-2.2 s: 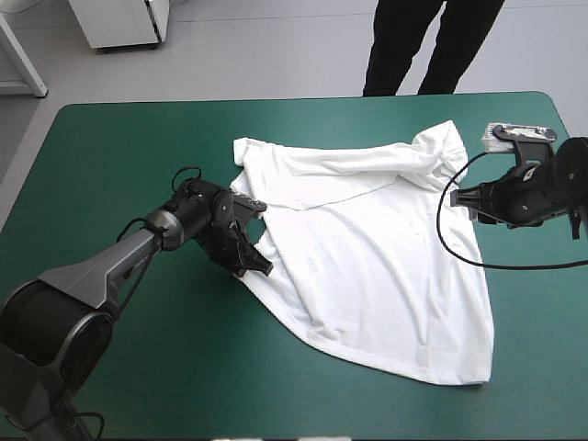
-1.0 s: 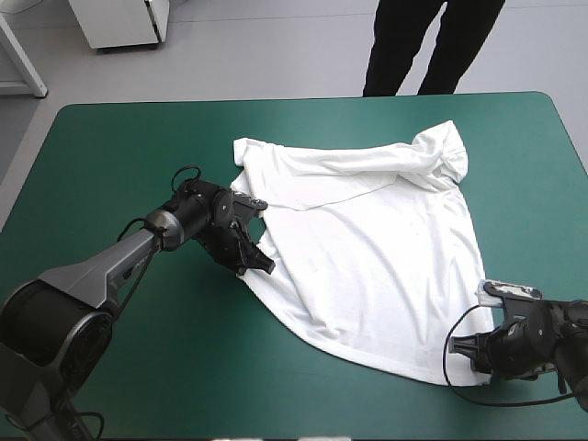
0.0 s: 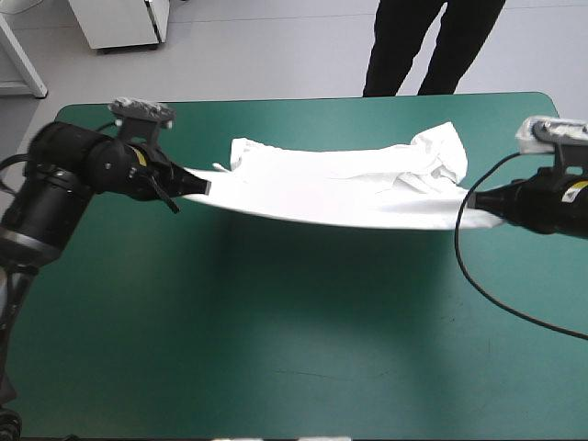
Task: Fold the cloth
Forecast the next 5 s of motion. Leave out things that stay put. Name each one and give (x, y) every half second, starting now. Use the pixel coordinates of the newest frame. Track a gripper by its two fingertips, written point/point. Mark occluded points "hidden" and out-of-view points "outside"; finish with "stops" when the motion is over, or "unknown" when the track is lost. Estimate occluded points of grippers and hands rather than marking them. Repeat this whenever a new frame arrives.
white T-shirt: (347, 184) (341, 186) (335, 188) (320, 168) (307, 144) (318, 88) (322, 113) (327, 163) (323, 216) (318, 255) (317, 270)
left gripper: (176, 192)/(181, 195) outside outside outside outside outside outside (210, 167)/(215, 169) (186, 286)/(191, 289) (167, 360)/(172, 363) (161, 376)/(169, 372)
right gripper: (496, 215)/(498, 209) outside outside outside outside outside outside (452, 173)/(455, 170) (455, 294)/(459, 291) (460, 354)/(464, 351) (464, 366)/(467, 356)

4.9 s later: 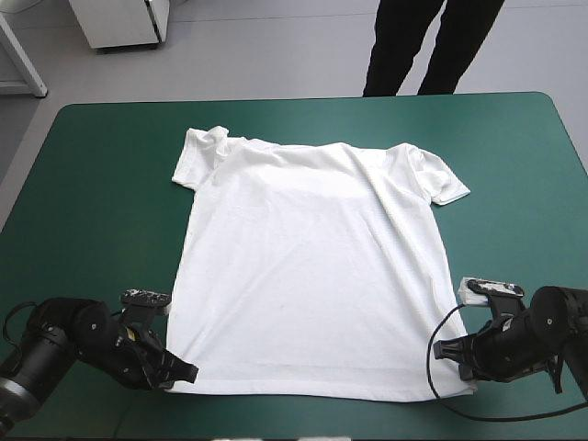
left gripper: (164, 386)/(168, 389) (156, 350)/(171, 328) (159, 290)/(182, 273) (172, 224)/(199, 231) (157, 223)/(187, 226) (172, 236)/(200, 238) (187, 233)/(193, 234) (188, 233)/(194, 234) (191, 233)/(196, 234) (193, 232)/(198, 233) (191, 207)/(196, 208)
right gripper: (462, 379)/(467, 376) (468, 333)/(467, 306) (476, 295)/(473, 257) (484, 266)/(481, 228) (486, 266)/(482, 228) (487, 266)/(483, 228) (478, 257)/(478, 225) (445, 238)/(460, 228) (427, 237)/(448, 236) (431, 242)/(441, 240) (438, 218)/(443, 216)

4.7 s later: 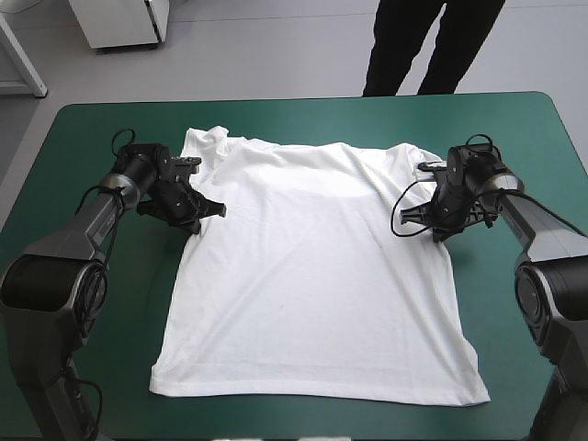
white T-shirt: (317, 271) (320, 262) (317, 172) (317, 181) (313, 150) (314, 140) (314, 185) (314, 211) (319, 256) (319, 265) (319, 274)
left gripper: (193, 232)/(198, 233) (190, 193)/(195, 194) (143, 88)/(148, 90) (123, 60)/(129, 63) (156, 47)/(161, 49) (174, 88)/(179, 90) (185, 195)/(190, 197) (177, 261)/(183, 263) (166, 330)/(171, 332) (160, 339)/(171, 325) (154, 345)/(171, 314)
right gripper: (435, 242)/(439, 240) (440, 206)/(445, 204) (475, 83)/(478, 79) (490, 46)/(495, 42) (450, 51)/(454, 47) (437, 97)/(442, 94) (429, 199)/(433, 197) (439, 276)/(444, 275) (459, 344)/(463, 342) (460, 339)/(460, 322) (460, 332)/(456, 298)

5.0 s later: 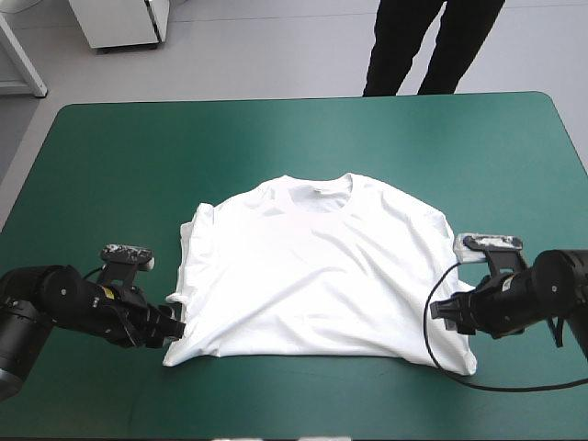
white T-shirt: (319, 274) (319, 274) (319, 274) (319, 274) (319, 274) (319, 274) (319, 274) (320, 274) (322, 261) (327, 230) (324, 223)
left gripper: (154, 345)/(171, 314) (155, 358)/(171, 340) (158, 367)/(172, 360) (163, 364)/(176, 356) (166, 362)/(179, 360) (170, 362)/(181, 362) (172, 362)/(182, 362) (178, 360)/(184, 361) (188, 310)/(193, 311) (184, 233)/(190, 234) (192, 216)/(198, 217)
right gripper: (460, 332)/(456, 298) (467, 325)/(464, 288) (473, 319)/(471, 279) (476, 319)/(473, 279) (478, 334)/(474, 297) (469, 357)/(467, 334) (458, 358)/(464, 348) (460, 368)/(465, 365) (462, 302)/(466, 299) (461, 230)/(465, 227) (450, 215)/(455, 212)

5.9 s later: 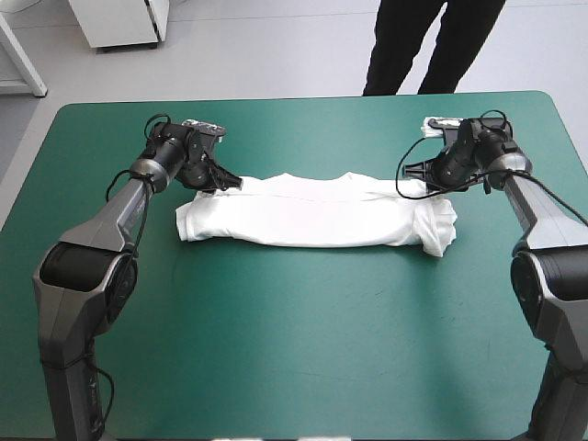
white T-shirt: (319, 212) (319, 212) (319, 212) (319, 212) (319, 212) (318, 212) (315, 212) (312, 207) (309, 198) (306, 193) (291, 196)
left gripper: (209, 192)/(215, 192) (208, 173)/(228, 176) (289, 211)/(298, 213) (308, 221)/(314, 223) (309, 221)/(315, 223) (310, 221)/(315, 222) (310, 221)/(315, 222) (310, 221)/(315, 222) (310, 221)/(315, 222) (297, 223)/(302, 224) (244, 258)/(250, 260)
right gripper: (429, 193)/(435, 191) (434, 181)/(451, 180) (440, 178)/(460, 179) (447, 186)/(462, 183) (443, 203)/(459, 207) (438, 219)/(452, 229) (433, 215)/(437, 220) (420, 190)/(424, 194) (404, 156)/(407, 161) (392, 140)/(395, 146) (349, 146)/(352, 151)

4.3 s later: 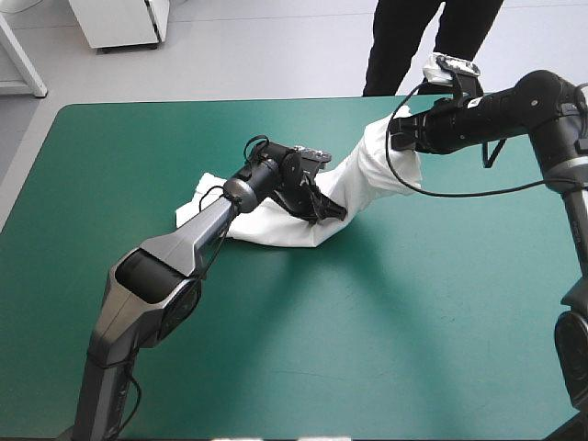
white T-shirt: (306, 193) (300, 194) (276, 198) (262, 206) (259, 209) (258, 210) (257, 210) (257, 210) (258, 210) (262, 211) (295, 210)
left gripper: (310, 221)/(315, 222) (269, 236)/(275, 237) (204, 295)/(209, 297) (192, 317)/(198, 319) (195, 319)/(200, 321) stops
right gripper: (392, 141)/(395, 146) (378, 142)/(380, 147) (303, 153)/(305, 158) (237, 178)/(241, 181) (219, 199)/(222, 204) (224, 195)/(230, 208) (253, 197)/(265, 208) (290, 204)/(308, 208) (314, 214)/(334, 214) (320, 217)/(330, 217) (354, 220)/(359, 219)

